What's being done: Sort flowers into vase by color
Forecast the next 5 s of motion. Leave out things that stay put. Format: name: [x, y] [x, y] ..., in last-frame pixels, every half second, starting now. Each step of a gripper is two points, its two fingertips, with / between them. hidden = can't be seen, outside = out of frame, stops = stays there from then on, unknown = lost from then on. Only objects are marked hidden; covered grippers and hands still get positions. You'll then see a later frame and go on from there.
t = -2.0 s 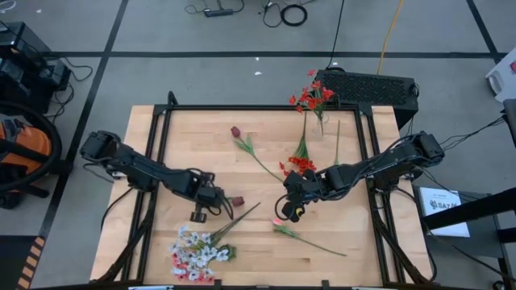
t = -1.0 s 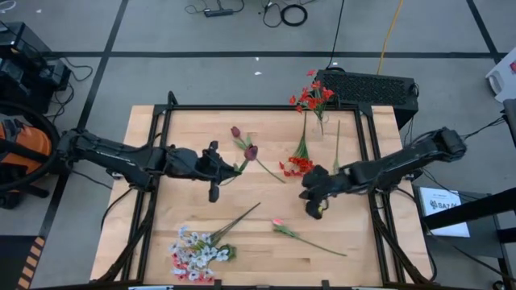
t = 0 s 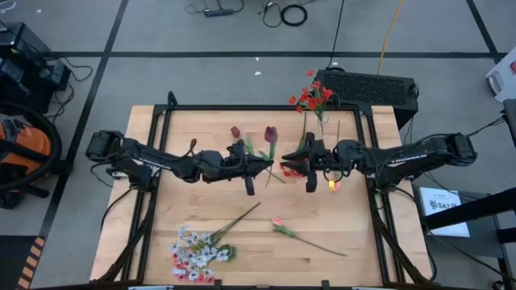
dark purple tulip: [270, 151] [272, 151] [273, 155] [277, 155] [298, 140] [337, 109] [342, 95] [339, 87] [341, 86] [343, 85] [334, 91]
robot's left gripper: [273, 161]/[273, 162] [275, 162]/[276, 162] [275, 164]/[275, 165] [275, 165]/[276, 168] [270, 161]/[271, 167] [261, 157]/[262, 163] stops
robot's right gripper: [281, 162]/[281, 158] [274, 167]/[274, 157] [267, 165]/[267, 160] [267, 163]/[267, 162] [293, 143]/[293, 143] [335, 111]/[335, 111] [333, 96]/[333, 96] [330, 88]/[330, 88] [335, 83]/[335, 83] [335, 86]/[335, 86] [325, 93]/[325, 93]

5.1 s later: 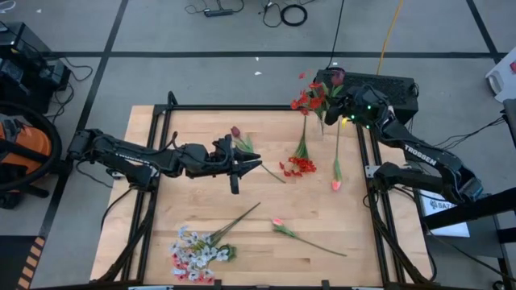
dark purple tulip: [333, 93] [329, 97] [324, 102] [317, 106] stops
red flower bunch: [313, 101] [316, 107] [320, 112] stops
robot's left gripper: [261, 156]/[262, 162] [261, 156]/[262, 162] [260, 157]/[262, 162] [260, 157]/[262, 162] [257, 160]/[258, 165] [229, 157]/[230, 163] [219, 167]/[220, 172] [212, 170]/[212, 176] [212, 176]/[212, 182] [213, 187]/[212, 192] [212, 190]/[211, 196]
robot's right gripper: [325, 96]/[325, 96] [320, 105]/[321, 105] [324, 105]/[330, 101] [335, 108]/[343, 103] [341, 124]/[348, 121] [339, 149]/[343, 148] [320, 163]/[320, 163] [307, 208]/[307, 208] [300, 227]/[300, 227] [291, 236]/[291, 236] [291, 238]/[294, 233]

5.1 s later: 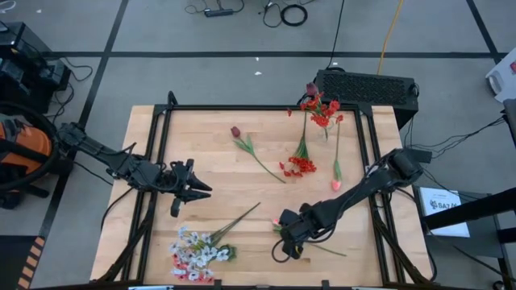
pink tulip: [300, 237] [300, 238] [281, 231] [252, 206] [239, 214] [230, 220] [227, 225] [225, 229] [225, 228] [226, 228] [219, 224]
pale blue flower bunch: [200, 253] [200, 253] [200, 253] [200, 253] [200, 253] [200, 253] [203, 250] [208, 247] [211, 248] [214, 249] [216, 252]
robot's right gripper: [291, 239]/[294, 232] [290, 241]/[290, 237] [279, 230]/[279, 230] [248, 213]/[248, 212] [229, 225]/[229, 224] [227, 227]/[226, 227] [225, 231]/[224, 231] [223, 232]/[223, 232] [225, 235]/[225, 232] [229, 243]/[228, 234] [247, 232]/[247, 222]

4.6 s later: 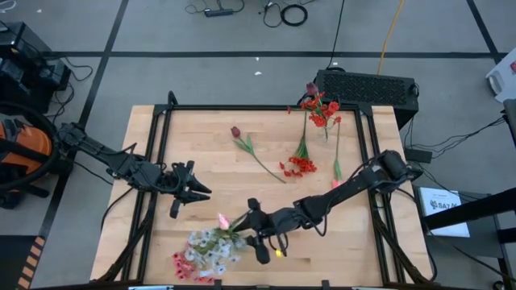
pink flower bunch: [206, 248] [206, 248] [206, 248] [206, 248] [206, 248] [206, 248] [206, 218] [236, 208] [249, 222] stops
robot's left gripper: [211, 193]/[210, 198] [211, 193]/[209, 199] [208, 191]/[207, 197] [203, 187]/[201, 193] stops
robot's right gripper: [232, 242]/[231, 232] [252, 228]/[252, 218] [259, 220]/[259, 211] [252, 214]/[251, 207] [252, 209]/[251, 203] [253, 213]/[251, 208] [260, 212]/[260, 212] [290, 221]/[290, 221] [303, 242]/[303, 241] [290, 241]/[293, 233] [254, 221]/[257, 211]

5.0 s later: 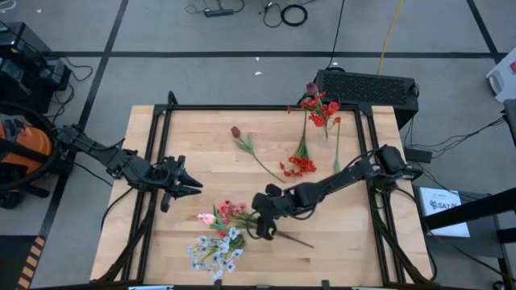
pink flower bunch: [250, 222] [250, 222] [250, 222] [254, 221] [266, 218] [275, 211] [279, 186] [288, 164] [275, 159] [228, 191] [204, 212]
robot's right gripper: [254, 221]/[257, 211] [257, 220]/[260, 210] [259, 225]/[261, 215] [260, 227]/[263, 217] [267, 221]/[267, 221] [292, 216]/[293, 216] [297, 194]/[297, 194] [301, 175]/[301, 175] [277, 176]/[277, 176] [236, 199]/[236, 199] [220, 210]/[220, 210]

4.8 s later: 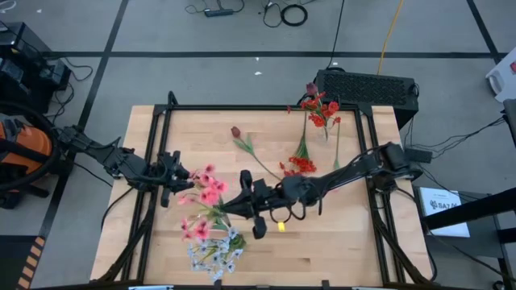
pink flower bunch: [205, 206] [203, 220] [202, 230] stops
pale blue flower bunch: [217, 253] [221, 253] [228, 253] [233, 254] stops
robot's right gripper: [221, 208]/[221, 208] [221, 215]/[221, 215] [217, 226]/[217, 226] [218, 228]/[218, 227] [220, 228]/[219, 221] [241, 214]/[241, 206] [272, 192]/[276, 187] [301, 197]/[305, 193] [319, 185]/[322, 181] [322, 170]/[323, 165] [320, 160]/[321, 156]

